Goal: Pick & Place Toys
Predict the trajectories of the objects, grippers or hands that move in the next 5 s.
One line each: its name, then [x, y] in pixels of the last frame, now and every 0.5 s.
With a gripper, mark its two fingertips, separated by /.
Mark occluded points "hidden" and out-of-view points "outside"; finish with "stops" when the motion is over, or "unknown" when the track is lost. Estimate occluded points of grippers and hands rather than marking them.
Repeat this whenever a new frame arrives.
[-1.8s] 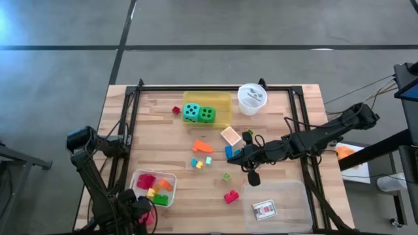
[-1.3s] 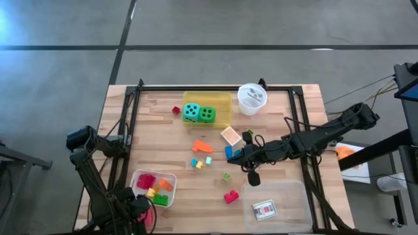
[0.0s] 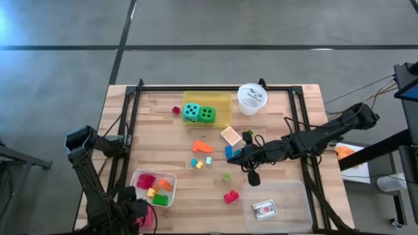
large pink die: [142, 217] [143, 217] [143, 217] [143, 217] [143, 217] [143, 217] [143, 217] [143, 217] [144, 217] [151, 217] [160, 216]
robot's left gripper: [137, 204]/[139, 222] [141, 203]/[143, 223] [138, 204]/[140, 225] [139, 204]/[140, 225] [139, 206]/[140, 227] [139, 206]/[141, 227] [140, 206]/[142, 226] [142, 206]/[144, 226] [143, 208]/[146, 224] [146, 215]/[150, 229] [153, 214]/[159, 226]

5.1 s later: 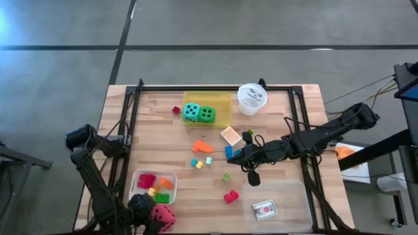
large pink die: [162, 216] [176, 199] [191, 181] [198, 166] [200, 151] [202, 137] [204, 129] [209, 122] [217, 114] [223, 113] [225, 112]
robot's left gripper: [156, 212]/[163, 223] [166, 212]/[172, 222] [184, 181]/[191, 193] [196, 155]/[203, 166] [195, 143]/[203, 153] [195, 131]/[203, 140] [195, 124]/[203, 134] [200, 114]/[207, 124] [214, 107]/[219, 118] [219, 107]/[222, 118] [222, 104]/[225, 116]

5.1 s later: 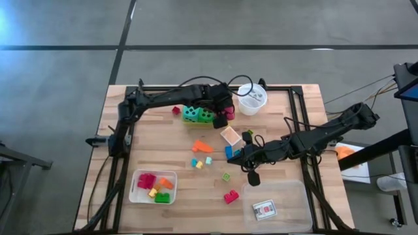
large pink die: [226, 112] [223, 113] [219, 114] [215, 116] [212, 117] [211, 118] [212, 119] [212, 118] [211, 117] stops
large teal die: [191, 112] [189, 113] [186, 114] [182, 116] [179, 118] stops
large green die: [206, 115] [205, 115] [201, 116] [198, 118] [195, 119] stops
yellow plastic bin: [206, 109] [205, 109] [201, 110] [198, 112] [195, 113] stops
small red block: [176, 110] [176, 110] [175, 110] [172, 111] [170, 111] stops
robot's left gripper: [223, 104]/[225, 115] [219, 106]/[221, 117] [215, 109]/[218, 119] [212, 110]/[215, 121] [209, 110]/[212, 125] [210, 111]/[213, 125] [212, 110]/[215, 124] [211, 109]/[214, 124] [207, 107]/[211, 122] [206, 105]/[210, 121] [207, 103]/[211, 119]

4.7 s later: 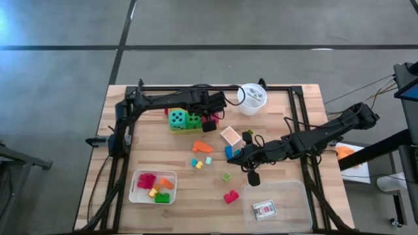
robot's left gripper: [207, 105]/[211, 121] [207, 103]/[211, 119] [205, 101]/[212, 116] [206, 101]/[213, 114] [210, 110]/[210, 111] [210, 113]/[210, 114] [207, 117]/[207, 117] [209, 115]/[209, 115] [208, 110]/[208, 110] stops

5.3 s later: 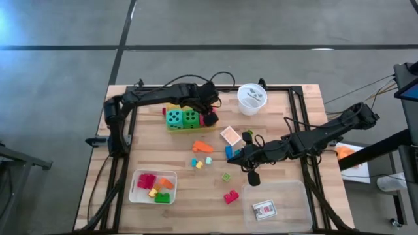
robot's left gripper: [210, 110]/[210, 110] [186, 97]/[190, 103] [155, 99]/[164, 104] [155, 103]/[163, 108] [162, 102]/[170, 107] [152, 98]/[160, 103] [156, 106]/[161, 109] [165, 107]/[170, 110] [165, 107]/[170, 111] [161, 104]/[170, 112] [157, 109]/[169, 113]

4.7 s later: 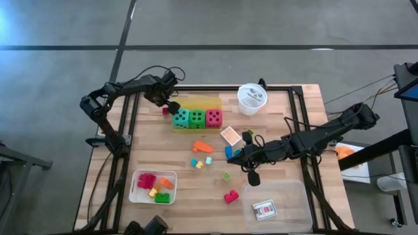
robot's left gripper: [160, 105]/[171, 111] [158, 109]/[170, 112] [160, 110]/[170, 112] [162, 112]/[168, 112] [163, 112]/[167, 112] [163, 110]/[167, 111] [157, 110]/[161, 111] [151, 118]/[155, 120] [153, 139]/[156, 142] [148, 180]/[149, 184] [147, 187]/[148, 192]

